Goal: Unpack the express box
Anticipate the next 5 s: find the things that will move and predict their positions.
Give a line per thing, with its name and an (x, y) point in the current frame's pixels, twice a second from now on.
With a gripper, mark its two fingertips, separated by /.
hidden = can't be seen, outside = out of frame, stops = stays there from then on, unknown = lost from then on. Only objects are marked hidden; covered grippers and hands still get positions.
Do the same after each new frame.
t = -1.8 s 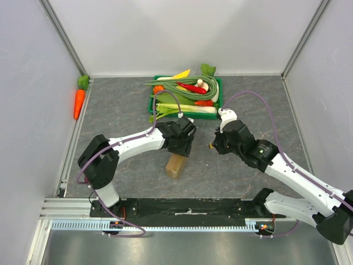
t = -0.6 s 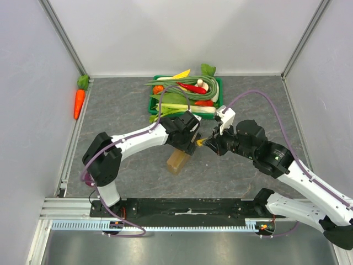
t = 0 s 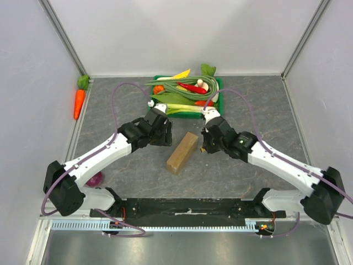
brown cardboard box: (183, 153) (181, 155) (179, 155) (179, 155) (179, 154) (181, 150) (184, 147) (183, 147) (185, 146) (184, 147) (183, 148)
yellow utility knife: (205, 148) (191, 143) (188, 137) (190, 138) (185, 163) hidden hidden (210, 150) (216, 149) (216, 145) (215, 141)
robot's left gripper: (158, 139)/(172, 141) (163, 164)/(173, 164) (158, 156)/(168, 156) (150, 135)/(165, 133) (162, 139)/(175, 139) (163, 145)/(173, 145) (160, 151)/(167, 151) (174, 130)/(186, 139) (185, 134)/(191, 148) (185, 136)/(191, 150) (182, 143)/(187, 152)
robot's right gripper: (205, 145)/(205, 145) (192, 142)/(192, 142) (187, 135)/(188, 135) (186, 140)/(186, 140) (186, 162)/(186, 162) (192, 156)/(192, 156) (201, 150)/(202, 149) (209, 148)/(209, 148) (216, 148)/(217, 148) (218, 146)/(219, 146) (214, 137)/(214, 137)

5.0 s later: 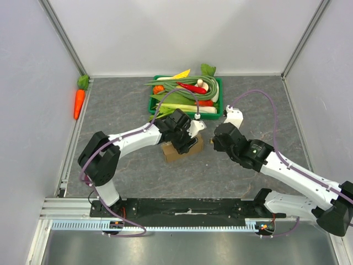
brown cardboard box: (183, 148) (183, 153) (183, 157) (183, 158) stops
robot's left gripper: (183, 142)/(188, 152) (183, 148)/(187, 157) (184, 152)/(188, 161) stops
robot's right gripper: (215, 139)/(216, 139) (212, 136)/(212, 136) (212, 142)/(213, 142) (209, 141)/(209, 141) (209, 141)/(210, 141) (209, 141)/(210, 141) (208, 140)/(208, 140) (207, 142)/(207, 142) (208, 142)/(208, 142) (209, 144)/(210, 144) (211, 147)/(211, 147)

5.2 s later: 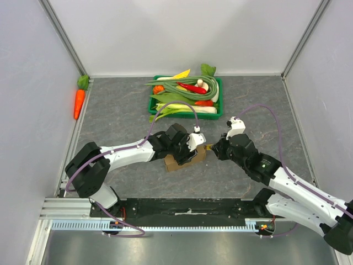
brown cardboard box: (185, 158) (186, 157) (186, 156) (186, 156) (186, 156) (186, 156) (186, 156) (188, 155) (188, 155) (186, 153) (184, 151)
yellow utility knife: (215, 147) (216, 145) (217, 143) (214, 142) (214, 142) (213, 142) (212, 142) (214, 144) (218, 145) (224, 132) (230, 123)
robot's left gripper: (186, 151)/(190, 160) (187, 150)/(191, 159) (187, 150)/(191, 160) (187, 150)/(191, 160) (187, 150)/(191, 160) (187, 150)/(191, 160) (187, 150)/(191, 160) (188, 149)/(192, 158) (187, 148)/(192, 157) (188, 136)/(196, 151) (174, 118)/(190, 132)
robot's right gripper: (212, 147)/(213, 147) (216, 146)/(216, 146) (214, 142)/(215, 142) (212, 142)/(212, 142) (211, 141)/(212, 141) (212, 141)/(212, 141) (210, 141)/(211, 141) (212, 143)/(212, 143) (215, 145)/(216, 145) (223, 124)/(223, 124) (233, 121)/(233, 122)

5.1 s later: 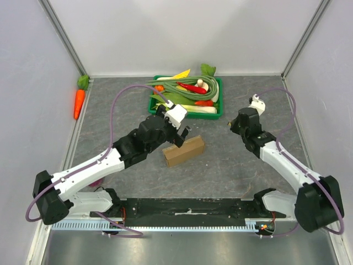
brown cardboard box: (184, 151) (184, 151) (184, 151) (184, 151) (184, 151) (186, 147) (186, 146) (192, 145) (203, 147) stops
yellow utility knife: (232, 124) (237, 129) (239, 138) (239, 139) (239, 139) hidden (239, 139) hidden hidden hidden hidden
robot's left gripper: (172, 117)/(188, 130) (154, 122)/(172, 128) (160, 127)/(175, 135) (175, 153)/(181, 157) (175, 160)/(180, 161) (172, 151)/(177, 150) (173, 153)/(177, 152) (186, 155)/(190, 154) (186, 154)/(190, 153) (182, 150)/(186, 149) (189, 145)/(196, 143)
robot's right gripper: (234, 122)/(234, 123) (234, 127)/(241, 131) (246, 127)/(260, 137) (218, 117)/(220, 117) (198, 123)/(198, 123) (201, 143)/(201, 143) (199, 145)/(199, 145) (196, 145)/(196, 145) (197, 148)/(197, 148) (214, 138)/(214, 138) (213, 144)/(213, 144)

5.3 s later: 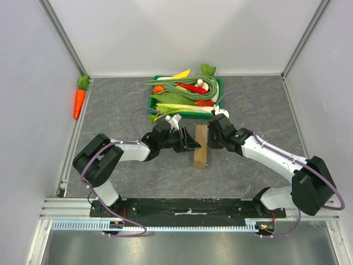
robot's left gripper: (195, 148)/(200, 146) (192, 147)/(195, 146) (176, 157)/(180, 155) (179, 154)/(185, 152) (187, 151)/(192, 149) (186, 151)/(189, 150) (184, 152)/(187, 151) (182, 152)/(185, 151) (177, 156)/(181, 155) (177, 156)/(185, 155) (183, 156)/(186, 156)
robot's right gripper: (208, 143)/(209, 143) (204, 142)/(205, 141) (201, 140)/(205, 140) (202, 145)/(215, 142) (202, 150)/(214, 146) (203, 149)/(209, 147) (203, 149)/(209, 147) (203, 149)/(209, 147) (203, 149)/(209, 147) (203, 149)/(210, 147) (203, 148)/(216, 145)

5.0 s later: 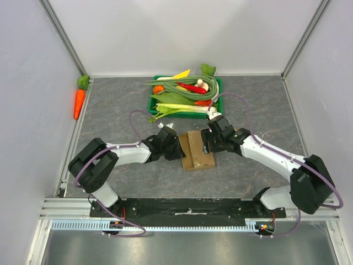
brown cardboard box: (197, 150) (197, 150) (197, 149) (195, 150) (190, 151) (190, 150) (188, 148) (186, 150) (182, 153) (181, 153) (179, 153)
purple zigzag-patterned sponge: hidden hidden hidden hidden (189, 153) (189, 152) (192, 151) (192, 156) (187, 159) stops
robot's left gripper: (183, 156)/(185, 156) (185, 156)/(189, 155) (188, 154)/(188, 154) (183, 150)/(183, 150) (177, 151)/(177, 151) (174, 148)/(174, 148) (173, 144)/(173, 144) (170, 146)/(170, 146) (162, 149)/(169, 147) (160, 150)/(166, 149) (161, 154)/(162, 154)
robot's right gripper: (204, 149)/(216, 147) (199, 151)/(213, 146) (199, 153)/(213, 148) (195, 149)/(210, 145) (199, 150)/(212, 146) (208, 150)/(222, 147) (199, 145)/(212, 142) (205, 154)/(214, 152) (202, 152)/(216, 149) (190, 155)/(197, 153) (185, 163)/(193, 160)

